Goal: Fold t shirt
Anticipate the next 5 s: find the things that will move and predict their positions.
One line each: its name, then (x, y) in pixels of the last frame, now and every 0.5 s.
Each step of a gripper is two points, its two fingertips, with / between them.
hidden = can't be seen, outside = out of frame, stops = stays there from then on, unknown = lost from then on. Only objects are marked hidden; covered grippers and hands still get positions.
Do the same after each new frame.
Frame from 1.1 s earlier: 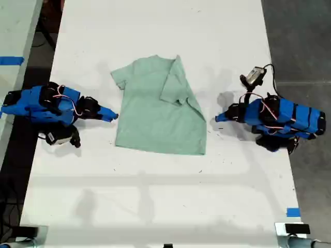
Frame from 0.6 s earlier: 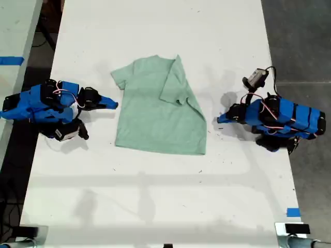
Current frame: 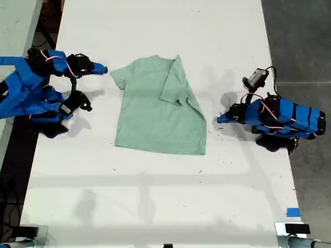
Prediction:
robot's left gripper: (109, 76)/(109, 76) (113, 73)/(125, 72) (114, 71)/(117, 71) (123, 68)/(123, 68) (160, 84)/(168, 83) (132, 78)/(132, 78) (118, 110)/(118, 110) stops

